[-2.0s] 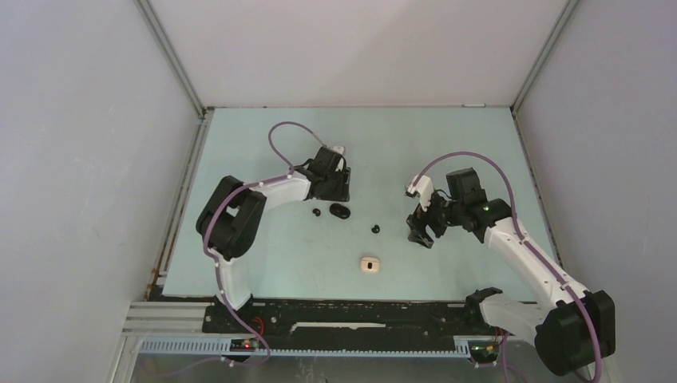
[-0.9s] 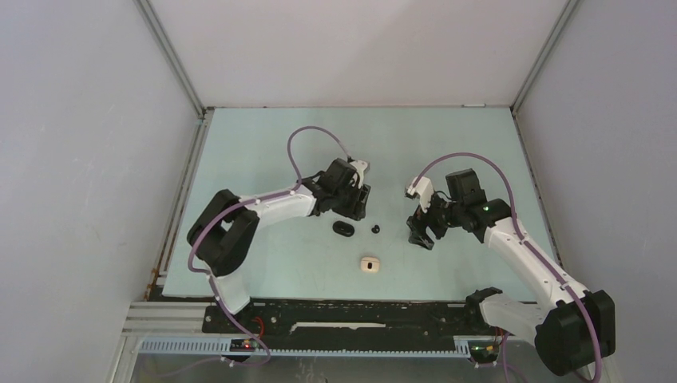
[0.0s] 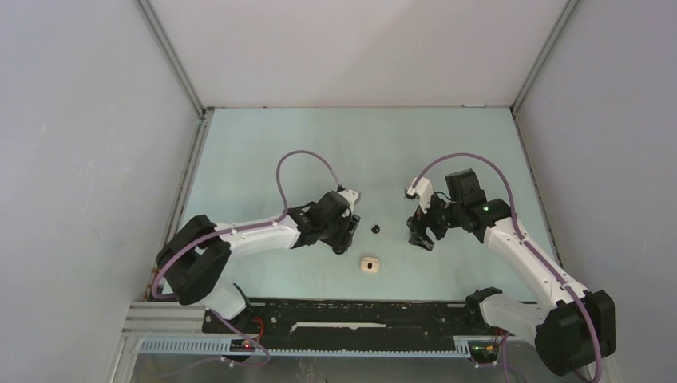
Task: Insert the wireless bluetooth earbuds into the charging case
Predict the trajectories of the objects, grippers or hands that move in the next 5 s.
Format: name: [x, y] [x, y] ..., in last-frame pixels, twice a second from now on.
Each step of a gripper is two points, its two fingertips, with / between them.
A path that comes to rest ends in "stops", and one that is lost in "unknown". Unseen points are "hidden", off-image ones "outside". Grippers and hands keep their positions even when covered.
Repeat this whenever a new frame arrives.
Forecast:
black oval charging case: [341, 244] hidden hidden hidden hidden hidden [401, 234] [404, 235] [404, 234] [404, 234] [404, 240]
robot's left gripper: [334, 235]/[350, 243] [340, 244]/[349, 251] [363, 239]/[370, 249] [383, 246]/[389, 257] [385, 242]/[391, 253] [376, 234]/[388, 252] [371, 233]/[383, 245] [399, 241]/[403, 249] [407, 239]/[410, 245] stops
robot's right gripper: [410, 241]/[421, 219] [410, 240]/[421, 220] [399, 235]/[408, 227] [392, 243]/[397, 237] [393, 246]/[394, 244] [399, 241]/[399, 238] [409, 235]/[408, 231] [413, 237]/[412, 232] stops

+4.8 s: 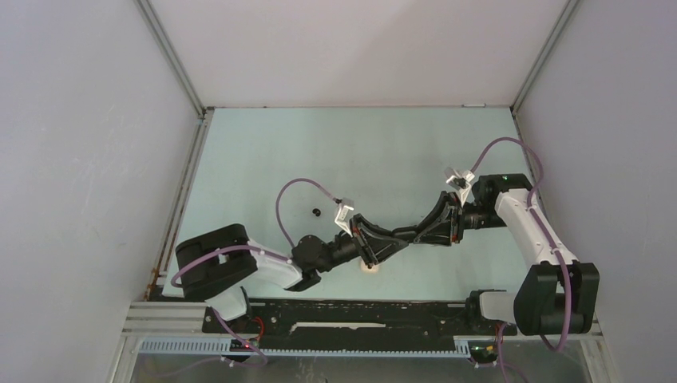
black oval charging case: [404, 234] [405, 253] [398, 266] [394, 268] [392, 265] stops
robot's left gripper: [406, 238]/[408, 242] [405, 255]/[406, 259] [402, 268]/[403, 274] [398, 269]/[399, 275] [400, 275]/[400, 280] [390, 263]/[391, 268] [390, 264]/[391, 269] [389, 260]/[392, 268] [388, 260]/[391, 270] [389, 263]/[390, 267] [389, 266]/[390, 270]
robot's right gripper: [413, 238]/[411, 233] [413, 247]/[409, 232] [402, 273]/[398, 245] [399, 267]/[399, 246] [399, 239]/[404, 221] [405, 268]/[403, 242] [401, 270]/[399, 256] [399, 266]/[398, 260] [399, 266]/[398, 260] [398, 266]/[397, 258] [396, 251]/[395, 239]

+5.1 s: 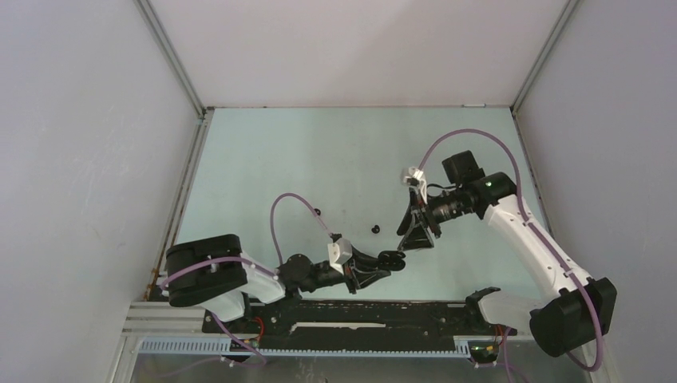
black oval charging case: [391, 260] [371, 248] [352, 236] [345, 226] [343, 224] [344, 225] [355, 234] [373, 251] [374, 256] stops
robot's left gripper: [389, 265]/[390, 269] [364, 252]/[366, 256] [352, 242]/[354, 245] [345, 233]/[348, 236] [344, 231]/[347, 234] [344, 231]/[347, 234] [354, 243]/[357, 246] [371, 258]/[372, 262] stops
robot's right gripper: [398, 247]/[397, 233] [398, 221]/[400, 216] [391, 231]/[390, 223] [381, 237]/[379, 232] [377, 233]/[375, 228] [374, 227]/[374, 226] [395, 244]/[395, 244] [394, 263]/[394, 262] [386, 260]/[386, 260] stops

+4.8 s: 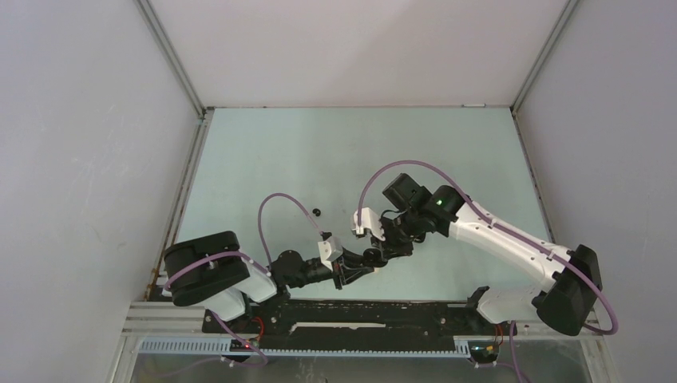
black oval charging case: [374, 257] [374, 257] [362, 235] [317, 202] [288, 204] [276, 206] [276, 207] [278, 206] [281, 207] stops
small black earbud: [316, 213] [316, 213] [316, 213] hidden [316, 213] [316, 213] [320, 216] [348, 223] [366, 216] [366, 206] [366, 205]
robot's left gripper: [373, 263]/[374, 266] [373, 262]/[374, 266] [361, 241]/[363, 244] [317, 209]/[321, 211] [286, 218]/[290, 218] [278, 214]/[282, 213] [278, 214]/[282, 214] [280, 214]/[284, 214] [283, 215]/[287, 215] stops
robot's right gripper: [383, 258]/[383, 257] [383, 260]/[382, 254] [393, 226]/[393, 221] [370, 208]/[371, 205] [331, 204]/[333, 201] [315, 202]/[320, 196] [316, 212]/[321, 204] [346, 224]/[352, 215] [367, 212]/[374, 204] [373, 216]/[374, 212] [367, 204]/[367, 199]

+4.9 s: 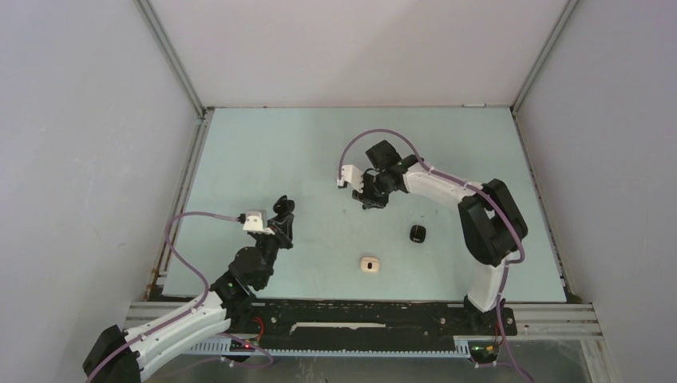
black oval charging case: [284, 206] [285, 206] [286, 206] [287, 207] [306, 213] [335, 232] [348, 244] [350, 245] [350, 244] stops
small black earbud: [366, 205] [366, 205] [366, 205] [367, 207] [370, 207] [364, 224] hidden hidden hidden hidden hidden
robot's left gripper: [286, 214]/[290, 214] [287, 214]/[290, 214] [287, 214]/[291, 214] [288, 215]/[292, 215] [301, 218]/[305, 219] [336, 240]/[338, 243] [347, 250]/[348, 253] [347, 250]/[349, 253] [348, 249]/[349, 253] [348, 249]/[349, 253] [345, 245]/[347, 248]
robot's right gripper: [368, 206]/[368, 202] [365, 197]/[366, 192] [366, 202]/[366, 198] [368, 207]/[368, 204] [370, 206]/[370, 206] [368, 224]/[368, 224] [348, 239]/[348, 239] [344, 245]/[344, 244] [351, 247]/[350, 233] [352, 242]/[351, 226] [369, 253]/[368, 234]

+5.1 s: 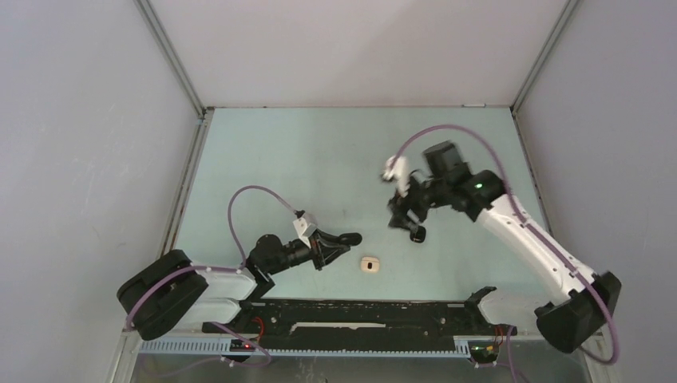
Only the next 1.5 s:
black oval charging case: [350, 239] [362, 225] [377, 222] [377, 226]
robot's left gripper: [347, 242]/[349, 245] [362, 227]/[364, 229] [378, 227]/[380, 227] [362, 232]/[373, 233]
robot's right gripper: [389, 225]/[395, 206] [414, 211]/[433, 192] stops

